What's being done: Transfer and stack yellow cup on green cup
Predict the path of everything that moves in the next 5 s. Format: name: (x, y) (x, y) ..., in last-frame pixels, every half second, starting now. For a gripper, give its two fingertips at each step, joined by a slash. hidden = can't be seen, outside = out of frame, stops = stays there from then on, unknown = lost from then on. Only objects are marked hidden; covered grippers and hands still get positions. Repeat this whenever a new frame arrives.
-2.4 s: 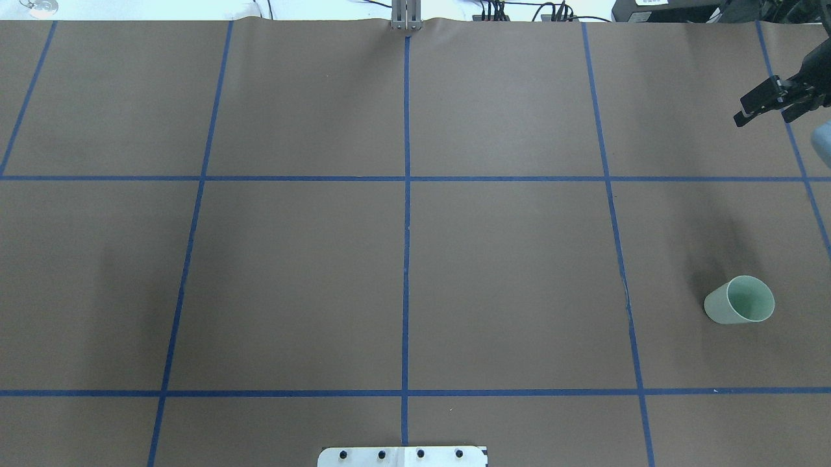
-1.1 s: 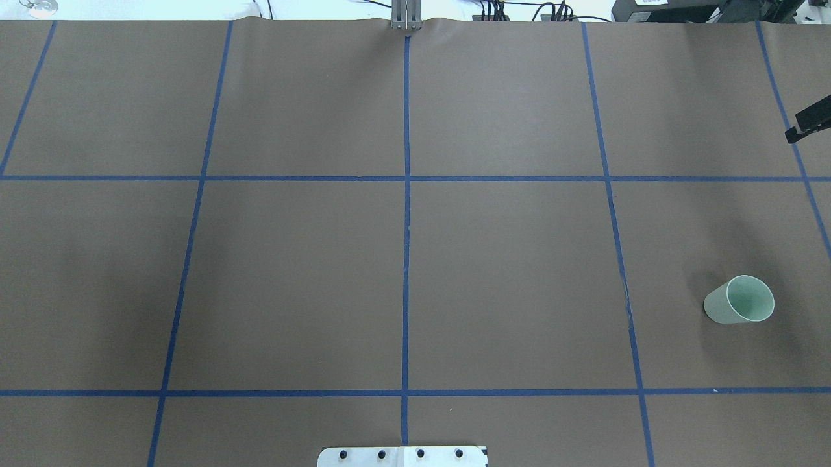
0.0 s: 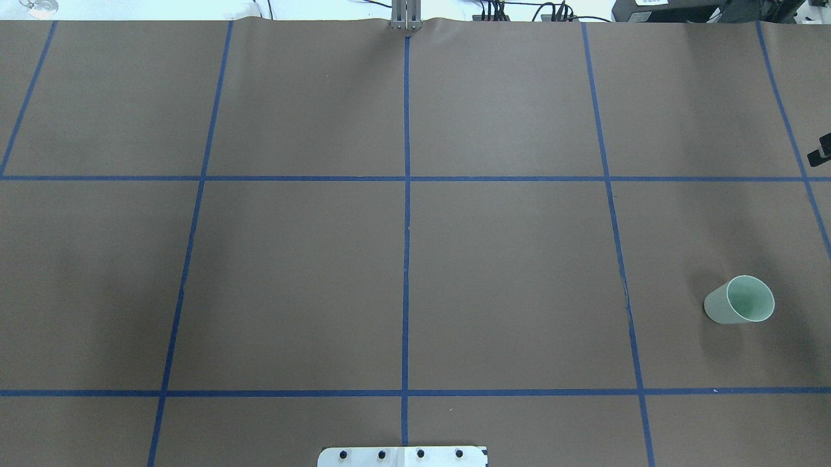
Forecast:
robot's right gripper: (811, 162)/outside (813, 166)/outside (810, 166)/outside (806, 172)/outside (793, 189)/outside (781, 199)/(826, 194) (753, 216)/(795, 208) (740, 223)/(781, 214) (736, 227)/(776, 218) (733, 230)/(773, 220) (731, 231)/(770, 221)

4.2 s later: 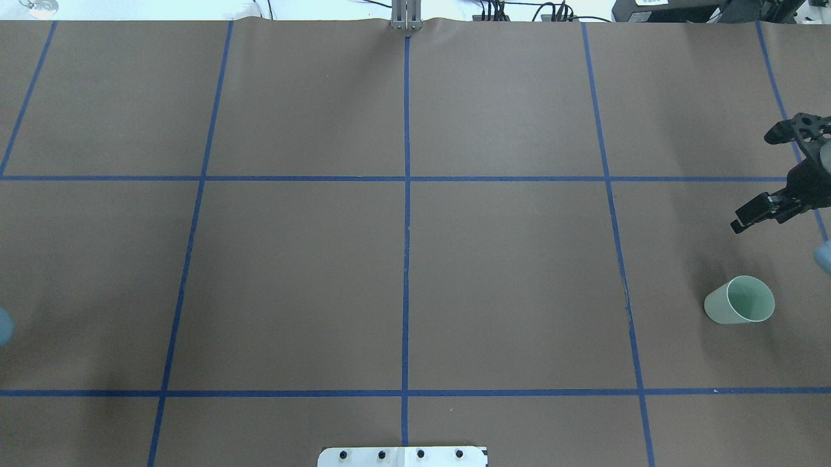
yellow cup: hidden hidden hidden hidden hidden hidden hidden hidden hidden (254, 80) (333, 120)
robot's left gripper: outside outside outside outside outside outside outside outside/(14, 130) (98, 85)/(137, 82) (248, 87)/(282, 93) (344, 129)/(372, 147)
robot's right gripper: (735, 229)/(775, 220) (733, 230)/(772, 220) (730, 232)/(769, 222) (729, 233)/(769, 223) (729, 232)/(768, 222) (725, 227)/(764, 217) (723, 225)/(762, 214) (718, 222)/(757, 211) (693, 195)/(732, 185) (629, 136)/(671, 132) (570, 125)/(613, 125)

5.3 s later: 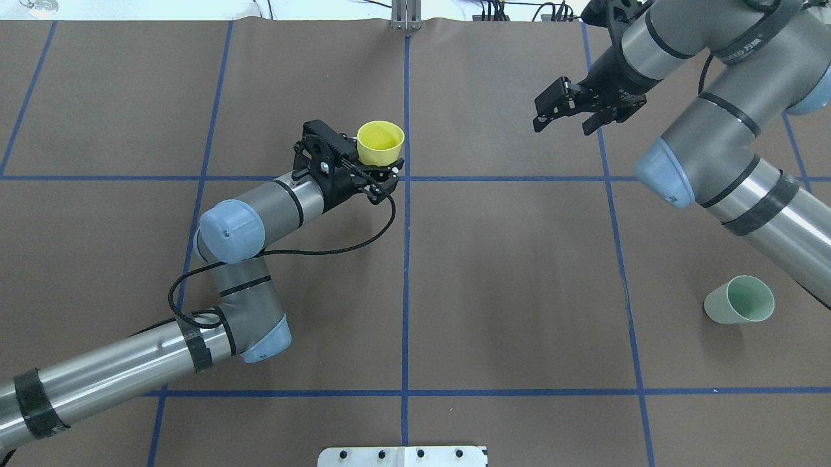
yellow cup: (379, 144) (409, 162) (428, 189) (440, 208) (447, 217) (452, 219) (454, 218) (455, 217) (457, 217) (466, 211) (531, 164)
robot's left gripper: (377, 141)/(403, 162) (408, 158)/(433, 181) (426, 184)/(450, 209) (439, 204)/(464, 230) (447, 211)/(474, 236) (450, 209)/(477, 235) (452, 207)/(479, 233) (453, 208)/(480, 234) (452, 204)/(489, 239) stops
robot's right gripper: (537, 128)/(582, 131) (489, 133)/(536, 139) (465, 155)/(513, 159) (451, 183)/(499, 185) (445, 201)/(491, 202) (449, 209)/(495, 210) (451, 219)/(491, 219) (464, 224)/(478, 223) (467, 224)/(475, 224) (483, 209)/(486, 209) (543, 170)/(546, 170)

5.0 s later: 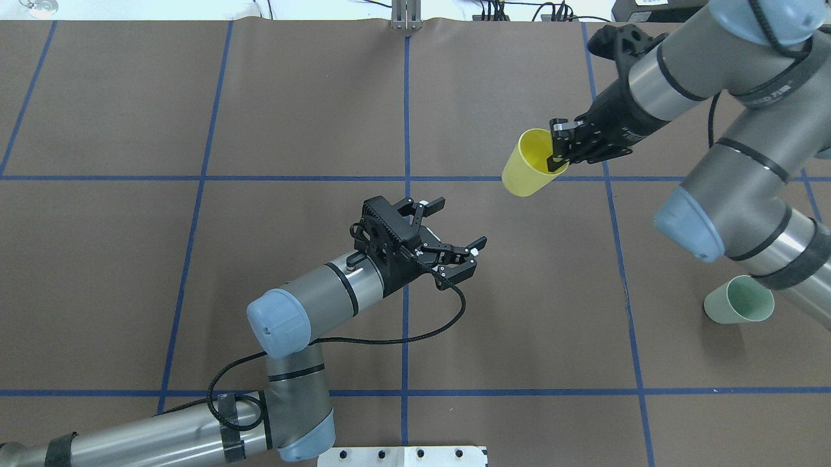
yellow cup: (534, 162) (613, 157) (745, 230) (760, 252) (764, 274) (768, 283) (769, 288) (757, 294) (749, 297) stops
robot's left gripper: (447, 203)/(485, 240) (435, 186)/(476, 220) (405, 153)/(448, 182) (399, 148)/(442, 176) (399, 148)/(441, 176) (399, 150)/(442, 178) (400, 150)/(442, 178) (397, 150)/(439, 178) (325, 122)/(366, 144) (234, 69)/(278, 86) (152, 66)/(200, 81)
robot's right gripper: (548, 168)/(550, 169) (676, 182)/(679, 183) (764, 238)/(767, 239) (778, 260)/(781, 260) (781, 281)/(783, 282) (785, 289)/(788, 290) (790, 295)/(793, 295) (772, 290)/(794, 296) (747, 255)/(799, 269) (742, 213)/(793, 227) (751, 183)/(802, 193)

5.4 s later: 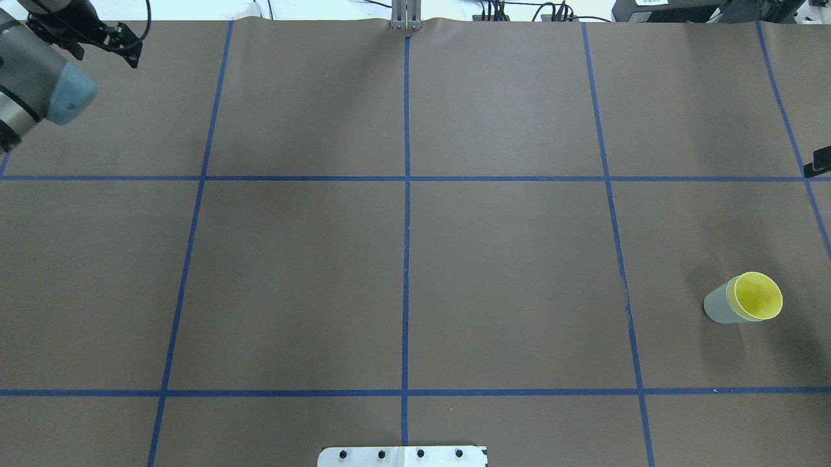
robot's left gripper: (86, 56)/(135, 64) outside/(38, 51) outside outside outside outside outside outside outside outside outside
robot's right gripper: (806, 173)/outside outside outside outside outside outside outside outside outside outside outside

